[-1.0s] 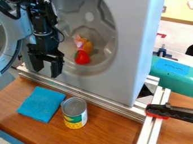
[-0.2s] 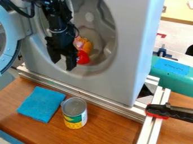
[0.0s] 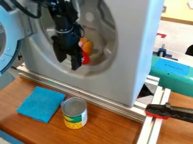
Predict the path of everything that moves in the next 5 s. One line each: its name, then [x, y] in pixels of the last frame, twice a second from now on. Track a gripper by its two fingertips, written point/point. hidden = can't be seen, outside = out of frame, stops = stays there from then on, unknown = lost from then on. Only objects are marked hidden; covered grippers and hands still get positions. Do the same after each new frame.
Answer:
red toy strawberry: [82, 57] [82, 57] [82, 57] [80, 57] [78, 57] [62, 70] [37, 92] [26, 118] [44, 132] [47, 135] [49, 137]
black robot gripper: [61, 62]/[74, 70] [66, 59]/[78, 67] [69, 60]/[81, 68] [67, 61]/[79, 67] [66, 61]/[77, 67] [49, 75]/[61, 81] [22, 96]/[36, 104] [9, 121]/[23, 130] [30, 135]/[42, 143] [33, 138]/[45, 143] [35, 141]/[47, 143]

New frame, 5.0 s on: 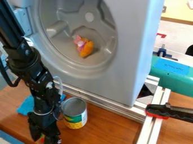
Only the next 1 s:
red toy strawberry: [49, 137] [56, 128] [59, 125]
black robot gripper: [35, 141]/[47, 143] [38, 138]/[53, 143] [30, 127]/[46, 137]

